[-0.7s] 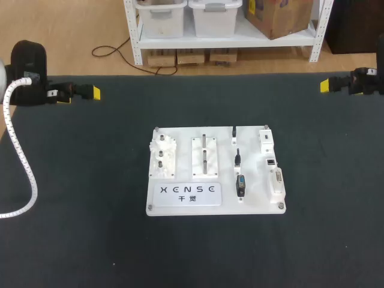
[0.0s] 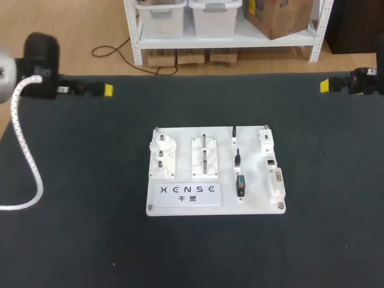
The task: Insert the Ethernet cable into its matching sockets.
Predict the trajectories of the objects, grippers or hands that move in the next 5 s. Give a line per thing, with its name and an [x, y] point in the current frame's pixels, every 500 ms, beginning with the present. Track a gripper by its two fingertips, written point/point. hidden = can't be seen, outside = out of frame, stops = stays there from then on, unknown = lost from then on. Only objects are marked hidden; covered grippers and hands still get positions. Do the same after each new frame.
robot's left gripper: [85, 95]/[111, 97] [135, 97]/[154, 113] [173, 110]/[178, 142] [185, 126]/[185, 158] [187, 133]/[189, 164] stops
robot's right gripper: [320, 95]/[346, 97] [320, 95]/[346, 97] [320, 95]/[346, 97] [320, 95]/[346, 97] [320, 95]/[346, 97] [320, 95]/[346, 97] [281, 104]/[309, 105] [245, 132]/[278, 129] [225, 152]/[260, 146] [222, 161]/[257, 156] [228, 163]/[246, 161]

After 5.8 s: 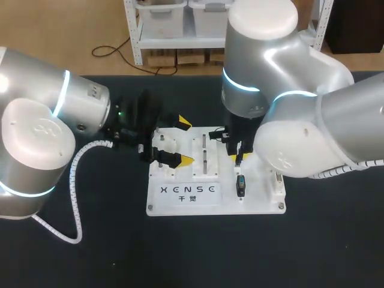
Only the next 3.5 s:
black Ethernet cable plug: [239, 158] [239, 152] [256, 146] [268, 148] [273, 150] [273, 152] stops
robot's right gripper: [236, 163]/[241, 163] [235, 157]/[240, 156] [251, 151]/[256, 151] [266, 154]/[271, 154] [270, 155]/[275, 155] [269, 157]/[274, 157] stops

